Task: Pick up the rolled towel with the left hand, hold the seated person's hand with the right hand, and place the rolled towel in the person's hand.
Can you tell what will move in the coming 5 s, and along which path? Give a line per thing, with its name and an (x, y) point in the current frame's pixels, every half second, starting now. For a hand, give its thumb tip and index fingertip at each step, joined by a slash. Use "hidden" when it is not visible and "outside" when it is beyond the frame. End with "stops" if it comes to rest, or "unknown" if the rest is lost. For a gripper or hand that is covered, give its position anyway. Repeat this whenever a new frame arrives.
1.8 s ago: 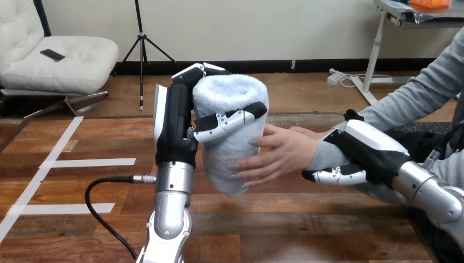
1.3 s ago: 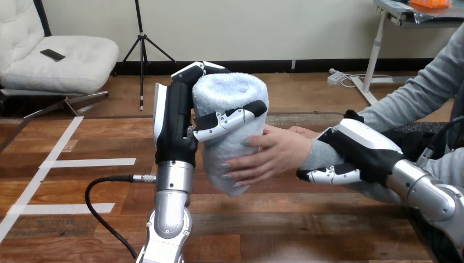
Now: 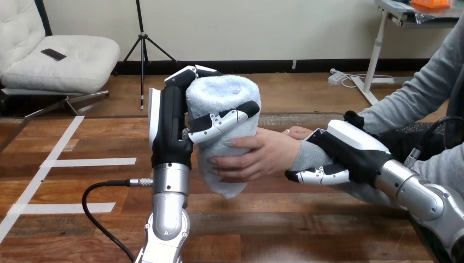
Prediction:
light blue rolled towel: (224, 134) (223, 134) (224, 133) (225, 133) (227, 136) (230, 138) (233, 137) (236, 138) (236, 141) (236, 144) (238, 145)
left robot hand: (257, 106)/(223, 75) (257, 106)/(223, 75) (257, 106)/(224, 74) (258, 105)/(225, 74) (259, 110)/(229, 76) (261, 110)/(233, 69) (255, 96)/(231, 57) (241, 82)/(233, 56) (232, 76)/(233, 55) (230, 74)/(232, 52) (228, 71)/(231, 47)
right robot hand: (286, 174)/(297, 148) (284, 175)/(295, 149) (284, 176)/(295, 149) (283, 176)/(294, 149) (285, 177)/(295, 150) (286, 178)/(295, 150) (284, 180)/(293, 151) (283, 185)/(289, 152) (283, 183)/(286, 151) (285, 179)/(283, 149) (288, 169)/(285, 140)
human hand on the left: (245, 129)/(223, 143) (244, 129)/(223, 142) (244, 128)/(223, 141) (245, 128)/(223, 141) (245, 130)/(224, 146) (247, 131)/(226, 143) (250, 132)/(229, 140) (252, 134)/(230, 144) stops

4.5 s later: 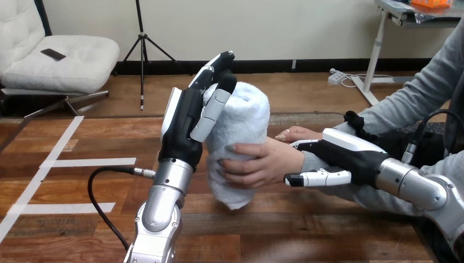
light blue rolled towel: (236, 144) (238, 145) (241, 145) (245, 146) (250, 147) (260, 145) (269, 142) (277, 142) (286, 140) (290, 142) (293, 143)
left robot hand: (230, 74)/(232, 52) (228, 71)/(231, 47) (219, 78)/(218, 42) (207, 90)/(207, 46) (196, 102)/(196, 49) (188, 123)/(191, 68) (179, 141)/(183, 86) (164, 145)/(172, 76) (166, 145)/(171, 69) stops
right robot hand: (285, 179)/(283, 149) (288, 169)/(285, 140) (313, 131)/(292, 109) (333, 118)/(299, 84) (353, 106)/(307, 60) (360, 110)/(302, 53) (372, 126)/(300, 61) (386, 140)/(296, 66) (383, 143)/(286, 71) (390, 142)/(290, 73) (397, 142)/(293, 74)
human hand on the left: (252, 137)/(228, 147) (254, 137)/(229, 149) (256, 137)/(231, 148) (261, 137)/(237, 147) (266, 138)/(242, 147) (276, 137)/(250, 144) (284, 134)/(260, 142) (292, 133)/(269, 140) (301, 131)/(278, 137) (304, 133)/(282, 140) (307, 133)/(284, 141)
human hand on the right: (276, 137)/(270, 144) (276, 137)/(270, 144) (276, 137)/(271, 144) (279, 135)/(273, 143) (282, 134)/(276, 142) (289, 131)/(281, 141) (294, 131)/(288, 140) (302, 131)/(294, 140) (307, 131)/(300, 140) (310, 131)/(303, 141) (312, 131)/(305, 141)

